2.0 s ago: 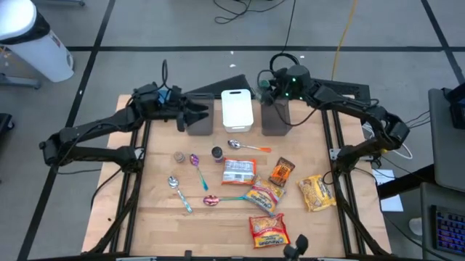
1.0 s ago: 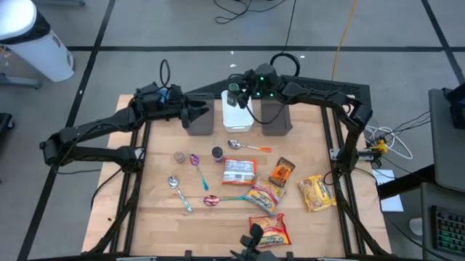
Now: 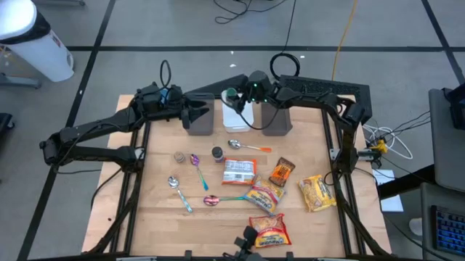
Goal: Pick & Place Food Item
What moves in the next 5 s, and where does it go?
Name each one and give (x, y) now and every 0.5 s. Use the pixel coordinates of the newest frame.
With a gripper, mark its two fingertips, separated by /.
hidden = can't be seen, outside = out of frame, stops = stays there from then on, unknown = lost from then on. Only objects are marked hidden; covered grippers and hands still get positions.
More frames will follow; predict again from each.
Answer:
green-lidded spice jar: (231, 97) (230, 108) (230, 117) stops
robot's left gripper: (206, 103)/(209, 109) (206, 103)/(209, 109) (206, 103)/(209, 109) (206, 104)/(209, 110) (206, 105)/(209, 110) (206, 104)/(209, 110) (206, 105)/(209, 110) (206, 108)/(209, 114) (190, 102)/(193, 107) (180, 89)/(184, 95) (180, 84)/(184, 90)
robot's right gripper: (229, 97)/(233, 91) (227, 108)/(231, 102) (228, 118)/(231, 111) (227, 118)/(231, 111) (226, 120)/(230, 112) (226, 122)/(229, 114) (225, 121)/(228, 113) (227, 112)/(230, 104) (229, 97)/(232, 88) (229, 91)/(231, 84) (228, 92)/(231, 84)

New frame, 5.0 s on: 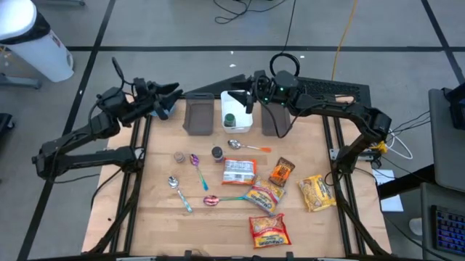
robot's left gripper: (180, 84)/(184, 90) (178, 91)/(183, 99) (172, 114)/(177, 123) (173, 142)/(176, 152) (158, 166)/(161, 176) (165, 176)/(170, 182) (166, 171)/(171, 177) (168, 174)/(172, 180) (167, 179)/(171, 185) (169, 182)/(173, 188) (170, 182)/(173, 184)
robot's right gripper: (228, 92)/(231, 84) (228, 91)/(231, 84) (227, 110)/(227, 100) (236, 136)/(237, 125) (237, 138)/(239, 128) (239, 137)/(240, 125) stops

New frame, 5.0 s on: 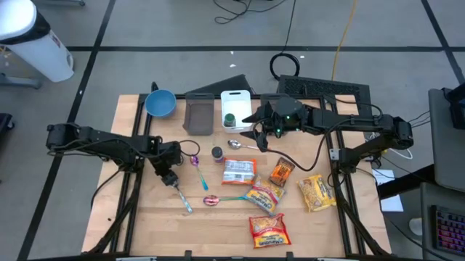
silver spoon with pale blue handle: (182, 194) (186, 197) (190, 195) (192, 176) (204, 154) (220, 139) (235, 129) stops
robot's left gripper: (170, 182)/(173, 184) (175, 184)/(175, 185) (183, 181)/(183, 181) (184, 159)/(184, 160) (187, 126)/(187, 126) (209, 125)/(209, 125) (222, 114)/(222, 114) (219, 113)/(219, 113) stops
robot's right gripper: (240, 134)/(242, 122) (240, 134)/(242, 122) (240, 134)/(242, 122) (240, 133)/(242, 123) (236, 136)/(238, 127) (230, 141)/(231, 132) (234, 145)/(232, 137) (234, 143)/(232, 135) (233, 134)/(232, 128) stops

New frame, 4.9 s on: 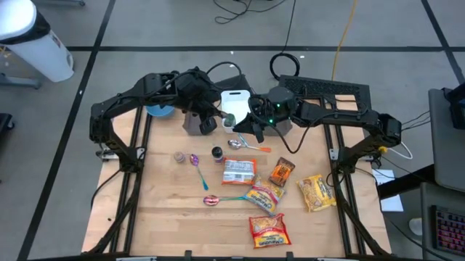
silver spoon with pale blue handle: (234, 127) (234, 126) (234, 126) (236, 121) (248, 96) (263, 95) (273, 96) (276, 104) (276, 106) (274, 108) (275, 110)
robot's left gripper: (218, 112)/(218, 112) (221, 111)/(221, 112) (222, 108)/(224, 115) (214, 92)/(217, 102) (203, 88)/(207, 97) (203, 96)/(205, 103) (196, 102)/(198, 108) (197, 101)/(199, 107) (201, 102)/(204, 108) stops
robot's right gripper: (233, 131)/(233, 131) (233, 130)/(233, 130) (233, 130)/(233, 130) (233, 126)/(233, 125) (249, 101)/(249, 100) (272, 91)/(272, 91) (271, 105)/(271, 105) (276, 109)/(276, 109) (275, 109)/(275, 109) (272, 110)/(272, 110) (275, 112)/(275, 112)

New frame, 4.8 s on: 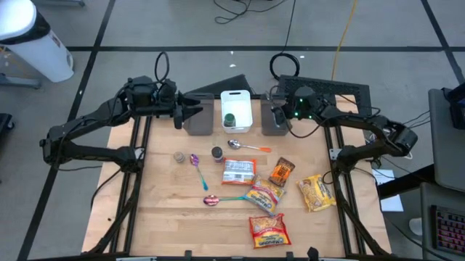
robot's left gripper: (201, 102)/(203, 108) (201, 102)/(203, 108) (201, 101)/(203, 107) (200, 102)/(203, 108) (200, 101)/(203, 107) (200, 101)/(203, 107) (200, 101)/(203, 107) (200, 101)/(203, 107) (200, 101)/(203, 107) (200, 102)/(203, 109) (184, 102)/(185, 109)
robot's right gripper: (272, 110)/(272, 110) (276, 114)/(276, 113) (274, 113)/(274, 113) (273, 114)/(273, 114) (275, 114)/(275, 114) (275, 118)/(276, 118) (275, 118)/(276, 118) (273, 117)/(275, 115) (269, 117)/(274, 114) (264, 100)/(268, 99) (260, 83)/(263, 80)

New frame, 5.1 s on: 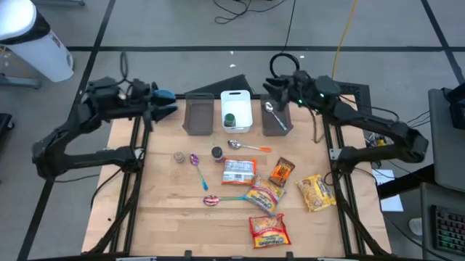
robot's left gripper: (177, 101)/(178, 108) (165, 117)/(167, 123) (174, 134)/(176, 138) (181, 148)/(185, 151) (175, 158)/(181, 162) (170, 157)/(177, 162) (176, 157)/(182, 162) (191, 158)/(195, 164) stops
robot's right gripper: (264, 85)/(267, 81) (267, 117)/(271, 111) (256, 137)/(259, 131) (253, 154)/(255, 148) (252, 159)/(253, 154) (251, 143)/(253, 138) (251, 139)/(253, 135) (255, 161)/(256, 156) (271, 162)/(273, 158) (284, 161)/(286, 157) (287, 159)/(288, 156)

